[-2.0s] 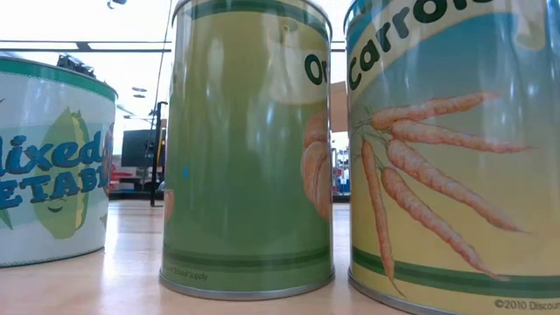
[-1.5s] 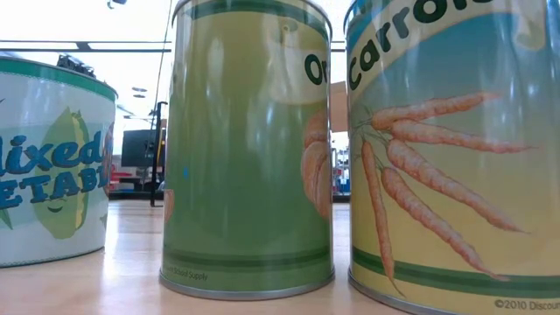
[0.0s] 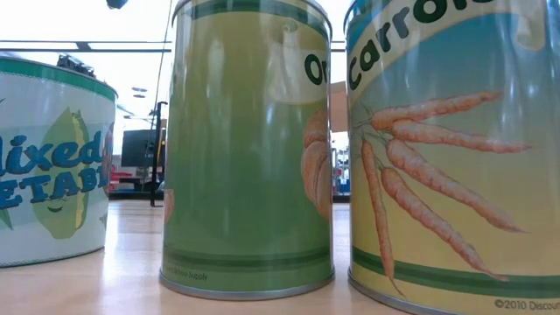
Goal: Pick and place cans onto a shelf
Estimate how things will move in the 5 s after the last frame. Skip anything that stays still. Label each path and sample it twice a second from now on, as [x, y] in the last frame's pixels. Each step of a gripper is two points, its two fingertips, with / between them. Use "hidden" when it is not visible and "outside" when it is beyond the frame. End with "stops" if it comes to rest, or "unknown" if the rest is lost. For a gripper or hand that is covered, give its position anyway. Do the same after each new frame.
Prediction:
carrots can: [464, 147] [464, 147] [461, 147] [446, 147] [425, 134] [347, 72] [280, 19] [255, 3] [292, 30] [322, 63] [330, 75]
green oranges can: [249, 144] [249, 144] [249, 144] [249, 144] [239, 144] [190, 144] [150, 144] stops
robot's right gripper: outside outside/[373, 3] outside/[370, 40] [480, 2]/[359, 86] outside/[370, 83] outside/[326, 5] outside outside outside [322, 37]/[317, 53] [331, 50]/[323, 66]

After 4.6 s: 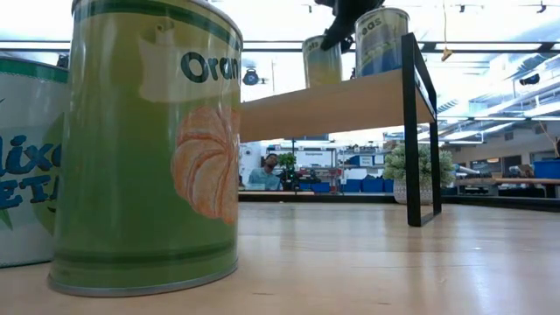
carrots can: [322, 67] [332, 77] [338, 80] [338, 82] [338, 84] [338, 84] [338, 84] [338, 84] [338, 83] [340, 81] [342, 80]
robot's right gripper: [322, 41]/[316, 57] [332, 50]/[324, 67] [339, 54]/[329, 73] [341, 58]/[330, 77] [337, 45]/[326, 67] [325, 45]/[327, 65] [320, 47]/[331, 66] [324, 52]/[336, 68] [328, 54]/[334, 66] [338, 47]/[326, 59] [344, 47]/[328, 61]

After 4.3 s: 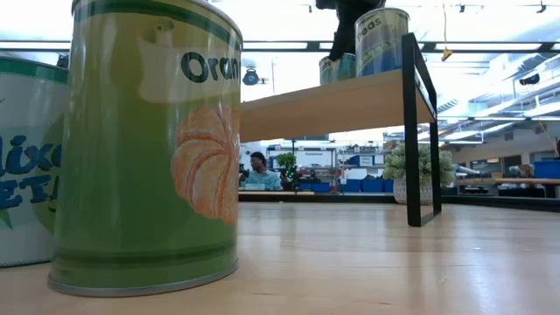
robot's left gripper: outside outside outside outside outside outside outside outside [127, 4]/outside outside outside
robot's right gripper: [332, 52]/[331, 64] [340, 46]/[325, 58] [349, 48]/[331, 64] [335, 23]/[322, 43] [314, 12]/[310, 35] [306, 41]/[307, 56] [326, 52]/[321, 63] [304, 29]/[303, 41] outside/[277, 3] outside outside

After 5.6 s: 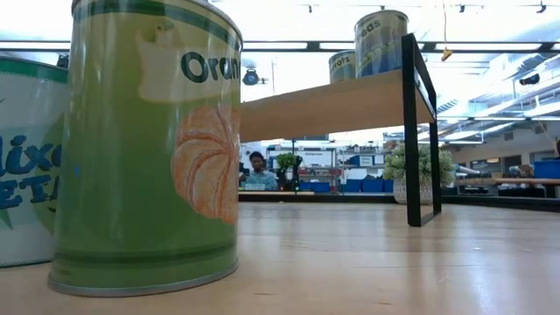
green oranges can: [150, 144] [150, 144] [150, 144] [158, 119] [175, 57] [191, 1] [236, 21] [271, 57] [277, 78] [282, 91] [285, 90]
robot's right gripper: outside outside/[170, 13] outside/[187, 68] [129, 65]/[186, 117] outside/[201, 65] outside outside/[243, 7] [267, 61]/[287, 67] [269, 72]/[290, 78] [270, 84]/[292, 89] [284, 76]/[308, 85]

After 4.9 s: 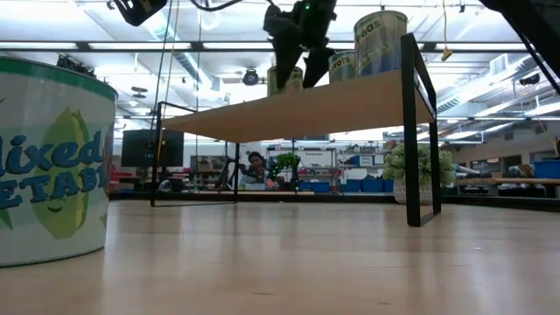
robot's right gripper: [281, 81]/[305, 88] [302, 61]/[322, 70] [268, 25]/[291, 44] [261, 54]/[285, 69] [267, 71]/[289, 83] [273, 72]/[284, 83] [282, 71]/[277, 79] [288, 68]/[286, 79] [309, 71]/[305, 77] [296, 61]/[309, 77] [276, 57]/[301, 74]

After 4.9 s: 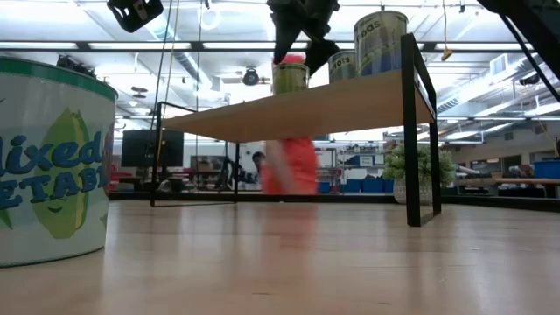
green oranges can: [291, 89] [291, 89] [291, 89] [300, 88] [308, 83] [317, 76] [325, 68] [332, 65] stops
robot's right gripper: [277, 57]/[302, 75] [267, 63]/[294, 73] [274, 80]/[294, 89] [288, 77]/[288, 87] [298, 72]/[296, 84] [300, 54]/[294, 72] [320, 48]/[309, 67] [330, 45]/[315, 66] [331, 44]/[316, 69] [327, 43]/[315, 69] [303, 26]/[298, 54]

